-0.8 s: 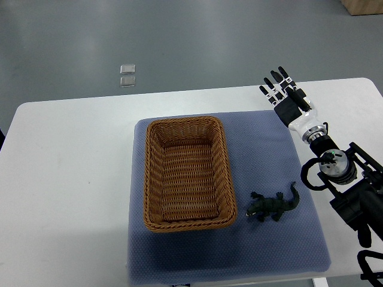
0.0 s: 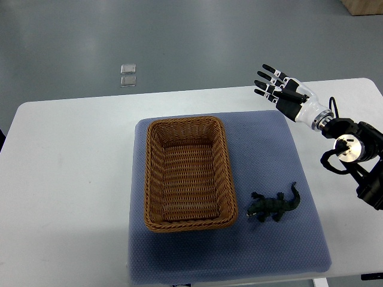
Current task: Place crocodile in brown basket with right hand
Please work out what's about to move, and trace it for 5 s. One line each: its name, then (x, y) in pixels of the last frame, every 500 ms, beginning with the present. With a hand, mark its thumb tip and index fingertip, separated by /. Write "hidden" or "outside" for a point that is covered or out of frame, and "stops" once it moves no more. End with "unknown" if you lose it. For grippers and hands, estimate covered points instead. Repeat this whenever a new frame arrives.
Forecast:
dark green toy crocodile: (274, 204) (274, 204) (274, 204) (274, 204) (274, 204) (274, 204) (274, 204) (276, 204) (280, 191) (278, 155) (256, 135)
white and black robot hand: (294, 93)/(264, 66) (300, 126)/(267, 95) (302, 166)/(268, 133) (301, 196)/(266, 165) (291, 211)/(258, 178) (284, 219)/(253, 186) (281, 219)/(253, 194) (282, 215)/(258, 195) (286, 199)/(265, 183) (288, 162)/(264, 147) (266, 141)/(242, 127)

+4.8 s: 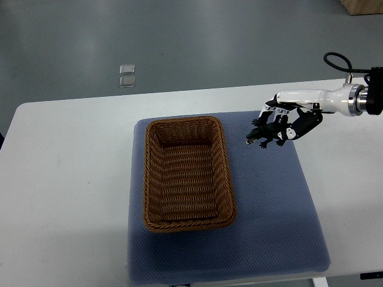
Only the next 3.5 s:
dark green toy crocodile: (271, 130) (235, 141) (200, 152) (189, 164) (189, 174) stops
white and black robot hand: (281, 136)/(256, 123) (245, 147)/(221, 134) (208, 158)/(187, 145) (196, 169)/(175, 157) (197, 181)/(173, 161) (216, 156)/(188, 121) (253, 80)/(227, 40) (306, 77)/(285, 47)

